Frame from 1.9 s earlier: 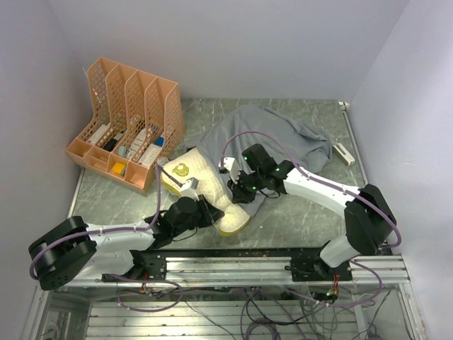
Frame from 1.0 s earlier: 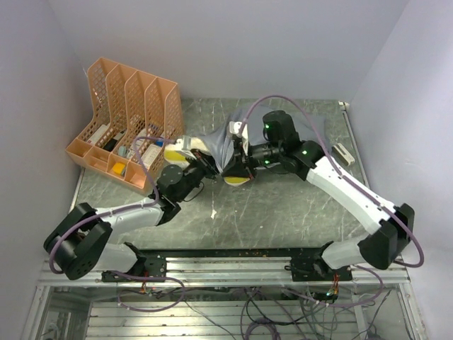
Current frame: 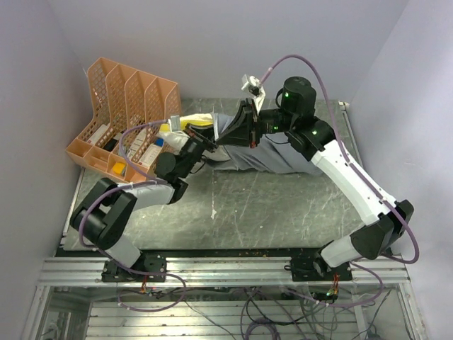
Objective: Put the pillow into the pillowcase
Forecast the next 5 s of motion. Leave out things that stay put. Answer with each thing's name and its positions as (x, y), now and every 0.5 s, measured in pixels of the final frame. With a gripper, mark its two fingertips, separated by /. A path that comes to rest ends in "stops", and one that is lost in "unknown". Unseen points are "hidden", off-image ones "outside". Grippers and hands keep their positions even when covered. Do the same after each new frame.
white and yellow pillow: (232, 142) (228, 178) (227, 180) (227, 182) (228, 184) (236, 164) (254, 139) (266, 144) (261, 149) (244, 151) (234, 154)
grey pillowcase: (265, 146) (263, 166) (263, 169) (263, 168) (263, 168) (265, 158) (285, 138) (302, 139) (293, 137) (268, 135) (257, 138)
robot's left gripper: (230, 123)/(230, 123) (221, 206)/(229, 208) (192, 195)/(208, 195) (167, 195)/(189, 190) (160, 190)/(175, 178) (187, 160)/(187, 160) (254, 112)/(254, 112) (254, 144)/(254, 145) (221, 158)/(231, 162) (185, 179)/(201, 185) (183, 200)/(197, 197)
robot's right gripper: (215, 142)/(215, 141) (242, 211)/(237, 196) (219, 169)/(224, 149) (198, 163)/(207, 151) (196, 152)/(203, 145) (193, 131)/(194, 130) (229, 72)/(229, 70) (224, 121)/(225, 120) (210, 125)/(211, 125) (187, 152)/(192, 136) (214, 179)/(223, 156)

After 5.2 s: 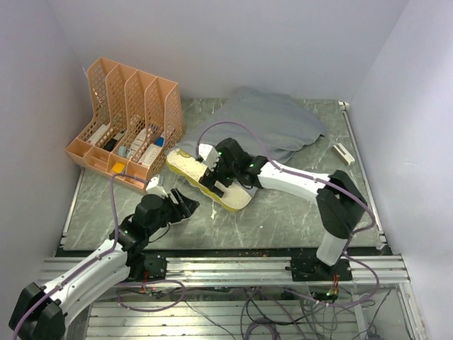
white and yellow pillow: (234, 154) (234, 150) (235, 146) (237, 131) (237, 88) (222, 136) (268, 81) (250, 136) (258, 182) (260, 188) (260, 188)
grey pillowcase: (257, 137) (254, 138) (252, 140) (253, 137) (259, 121) (217, 145) (264, 108) (266, 144) (272, 180) (278, 176) (279, 176)
robot's left gripper: (186, 206)/(198, 202) (187, 204)/(199, 199) (206, 180)/(216, 173) (219, 162)/(219, 162) (236, 53)/(236, 53) (203, 152)/(203, 152) (265, 82)/(265, 82) (223, 138)/(223, 138) (209, 192)/(209, 192) stops
robot's right gripper: (210, 189)/(221, 168) (229, 156)/(230, 155) (238, 135)/(239, 134) (239, 140)/(240, 139) (258, 30)/(262, 28) (227, 152)/(228, 151) (293, 39)/(294, 38) (256, 119)/(257, 118) (245, 165)/(249, 139) (222, 179)/(230, 163) (226, 175)/(232, 163)

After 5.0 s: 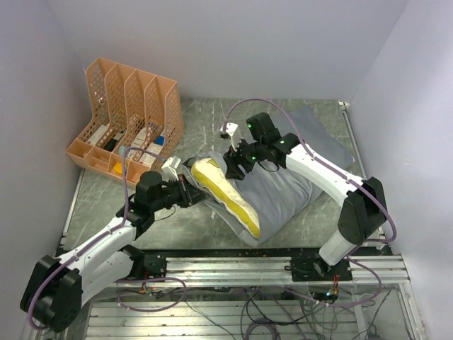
white and yellow pillow: (260, 188) (260, 188) (277, 152) (264, 156) (244, 178) (246, 179) (241, 185) (241, 185) (239, 184) (242, 182) (245, 181)
grey pillowcase: (279, 176) (279, 176) (288, 152) (269, 158) (245, 176) (246, 180) (241, 185) (241, 185) (239, 184) (241, 183) (244, 182)
robot's left gripper: (208, 195)/(208, 195) (208, 195)/(208, 195) (214, 173)/(214, 173) (252, 98)/(252, 98) (180, 175)/(180, 175) (161, 171)/(162, 171) (126, 172)/(147, 163) (127, 176)/(146, 169) (142, 171)/(158, 167) (179, 189)/(183, 186) (190, 172)/(202, 169)
robot's right gripper: (226, 176)/(232, 164) (224, 181)/(227, 175) (237, 144)/(237, 144) (266, 55)/(267, 54) (205, 174)/(205, 174) (225, 150)/(228, 131) (186, 195)/(190, 183) (167, 189)/(167, 188) (180, 210)/(179, 195) (266, 167)/(273, 159) (304, 155)/(315, 148)

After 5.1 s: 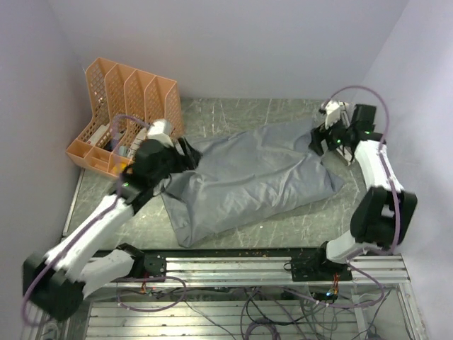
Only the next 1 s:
robot's left gripper: (181, 155)/(200, 153) (154, 95)/(180, 100) (153, 92)/(178, 103)
robot's right gripper: (308, 146)/(324, 134) (321, 91)/(347, 71) (333, 75)/(365, 58)

